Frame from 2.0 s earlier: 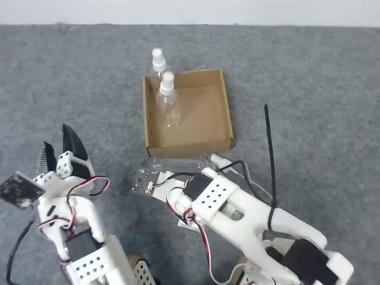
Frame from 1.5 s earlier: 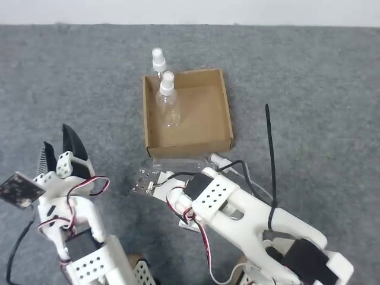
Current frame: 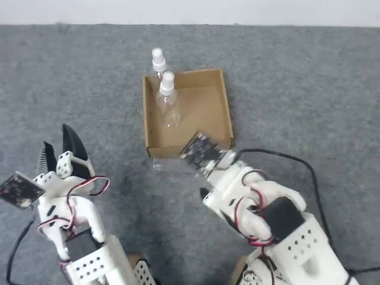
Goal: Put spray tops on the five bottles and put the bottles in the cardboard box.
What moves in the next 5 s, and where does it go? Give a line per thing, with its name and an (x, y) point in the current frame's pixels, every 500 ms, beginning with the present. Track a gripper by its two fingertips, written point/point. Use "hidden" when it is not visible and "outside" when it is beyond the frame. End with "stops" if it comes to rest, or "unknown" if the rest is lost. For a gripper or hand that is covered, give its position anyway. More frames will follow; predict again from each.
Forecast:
clear plastic bottle: (218, 185) (233, 163) (248, 140) (275, 132) (309, 137) (324, 144) (335, 157) (325, 162) stops
left gripper: (45, 142)/(64, 124) (45, 142)/(64, 124) (45, 142)/(64, 124) (49, 140)/(69, 122) (49, 140)/(69, 122) (49, 140)/(69, 122) (52, 138)/(72, 122) (63, 134)/(83, 118) (64, 116)/(87, 102) (89, 103)/(118, 97) (125, 115)/(147, 119)
right gripper: (202, 189)/(227, 174) (218, 167)/(245, 155) (234, 144)/(263, 136) (257, 132)/(289, 131) (289, 126)/(325, 130) (305, 130)/(343, 137) (322, 145)/(354, 158) (313, 153)/(341, 164) (312, 154)/(338, 166) stops

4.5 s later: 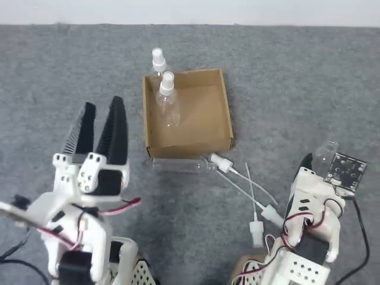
left gripper: (89, 103)/(118, 97) (125, 115)/(147, 119) (154, 102)/(171, 104) (175, 113)/(190, 113) (196, 123)/(209, 121) (210, 133)/(222, 131) (215, 144)/(227, 142) (216, 153)/(227, 148) (216, 160)/(226, 151) (216, 165)/(226, 154) (216, 165)/(226, 154)

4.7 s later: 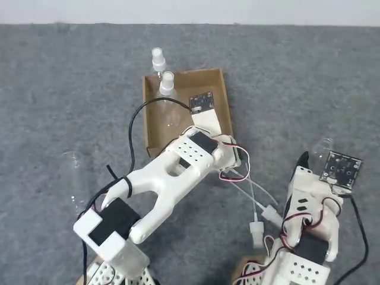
white spray top with curved tube: (237, 173) (238, 174) (240, 174) (235, 181) (223, 186) (221, 189) (220, 189) (218, 188) (216, 186) (216, 180) (217, 180)
clear plastic bottle: (183, 166) (183, 167) (182, 170) (182, 170) (181, 170) (178, 171) stops
left gripper: (216, 165)/(226, 154) (216, 165)/(226, 154) (216, 164)/(226, 156) (218, 166)/(226, 160) (214, 165)/(223, 163) (211, 166)/(220, 163) (210, 163)/(219, 160) (208, 161)/(218, 158) (207, 157)/(217, 154) (207, 149)/(219, 147) (208, 148)/(219, 146)

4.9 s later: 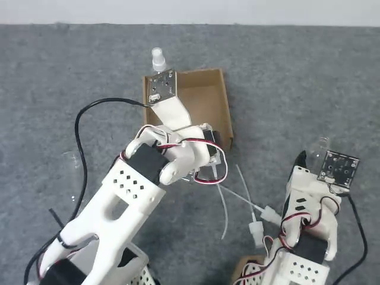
clear plastic bottle: (317, 160) (317, 160) (314, 159) (310, 158) (297, 154) (279, 154) (259, 159) (239, 164) (228, 164) (225, 160) (224, 156)
white spray top with curved tube: (217, 180) (217, 180) (212, 174) (207, 169) (198, 157) (184, 144) (162, 131) (154, 126) (150, 121) (152, 119) (157, 118)
left gripper: (208, 148)/(219, 146) (208, 148)/(219, 146) (199, 139)/(210, 137) (191, 130)/(201, 128) (175, 118)/(185, 116) (154, 110)/(164, 107) (122, 105)/(133, 100) (112, 102)/(122, 96) (107, 100)/(117, 93) (109, 98)/(119, 92) (116, 97)/(126, 92)
right gripper: (305, 150)/(332, 160) (305, 150)/(332, 160) (301, 149)/(329, 158) (296, 149)/(325, 157) (282, 147)/(311, 152) (263, 148)/(292, 149) (243, 156)/(271, 152) (224, 163)/(251, 155) (212, 165)/(238, 154) (207, 161)/(233, 148) (206, 156)/(231, 141)

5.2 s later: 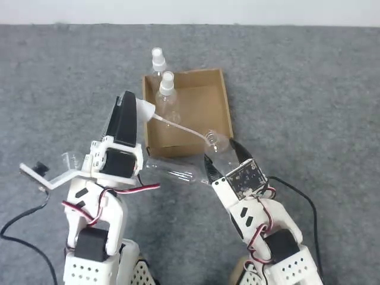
white spray top with curved tube: (160, 118) (164, 121) (166, 123) (159, 118) (159, 116) (159, 116) (158, 115) (165, 121) (159, 116) (164, 118) (174, 124)
left gripper: (119, 97)/(129, 91) (125, 98)/(136, 94) (128, 100)/(139, 96) (118, 98)/(128, 93) (116, 97)/(126, 91) (118, 97)/(128, 91) (115, 95)/(124, 90) (128, 99)/(140, 95) (118, 96)/(128, 92) (123, 97)/(133, 93) (136, 100)/(147, 97)

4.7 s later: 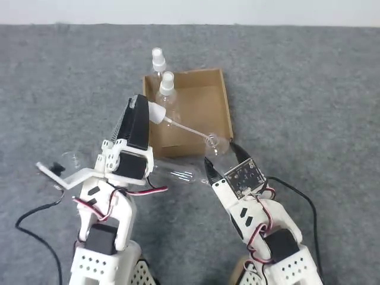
clear plastic bottle: (223, 157) (226, 155) (228, 154) (226, 154) (217, 158) (212, 160) (213, 162) stops
white spray top with curved tube: (170, 121) (176, 125) (180, 128) (182, 129) (184, 132) (189, 138) (200, 147) (205, 153) stops
left gripper: (131, 98)/(142, 95) (139, 102)/(150, 99) (144, 104)/(156, 102) (147, 105)/(159, 103) (151, 108)/(163, 106) (157, 114)/(169, 112) (170, 121)/(181, 119) (177, 126)/(188, 124) (179, 128)/(191, 127) (183, 135)/(202, 134) (182, 138)/(204, 137)
right gripper: (205, 157)/(230, 142) (209, 154)/(235, 142) (211, 153)/(237, 141) (208, 154)/(234, 139) (199, 158)/(224, 142) (194, 161)/(219, 145) (194, 164)/(219, 147) stops

